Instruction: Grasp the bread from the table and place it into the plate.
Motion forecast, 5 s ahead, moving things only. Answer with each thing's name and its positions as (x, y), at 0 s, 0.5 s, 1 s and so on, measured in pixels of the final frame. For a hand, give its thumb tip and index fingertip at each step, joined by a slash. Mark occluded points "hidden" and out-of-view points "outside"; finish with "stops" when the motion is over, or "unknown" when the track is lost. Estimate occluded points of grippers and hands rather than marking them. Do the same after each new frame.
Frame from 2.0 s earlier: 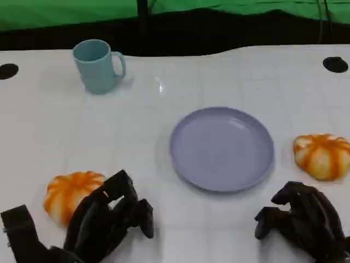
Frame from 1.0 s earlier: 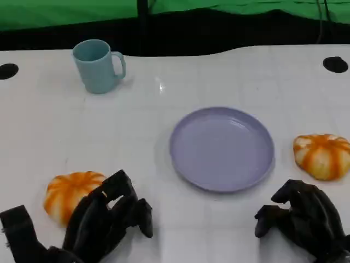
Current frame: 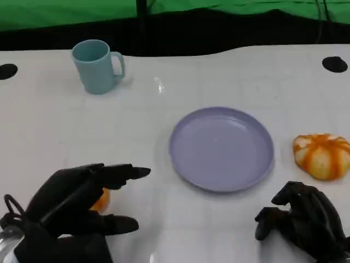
orange striped bread roll: (78, 199) (78, 199) (78, 199) (78, 199) (78, 197) (76, 192) (75, 187) (74, 182) (74, 175) (83, 164) (108, 142)
left robot hand: (137, 225)/(149, 172) (112, 229)/(123, 162) (88, 232)/(97, 170) (83, 229)/(89, 175) (83, 223)/(89, 175) (83, 217)/(89, 174) (82, 209)/(88, 171) (82, 201)/(87, 168) (90, 194)/(89, 162) (100, 183)/(100, 149) (124, 161)/(125, 125)

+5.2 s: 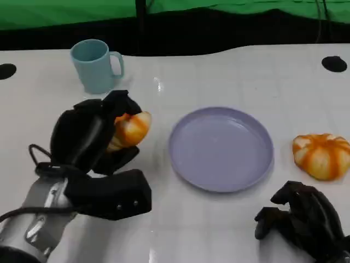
orange striped bread roll: (122, 131) (165, 123) (194, 123) (211, 128) (213, 136) (212, 145) (211, 148) stops
left robot hand: (137, 150)/(139, 113) (175, 145)/(178, 109) (201, 145)/(206, 110) (213, 151)/(224, 116) (218, 151)/(232, 110) (221, 151)/(237, 101) (215, 155)/(229, 99) (201, 155)/(214, 105) (183, 168)/(193, 129) (163, 188)/(168, 159) (154, 214)/(146, 187)
right robot hand: (259, 238)/(273, 201) (260, 239)/(274, 202) (259, 241)/(273, 204) (259, 244)/(274, 208) stops

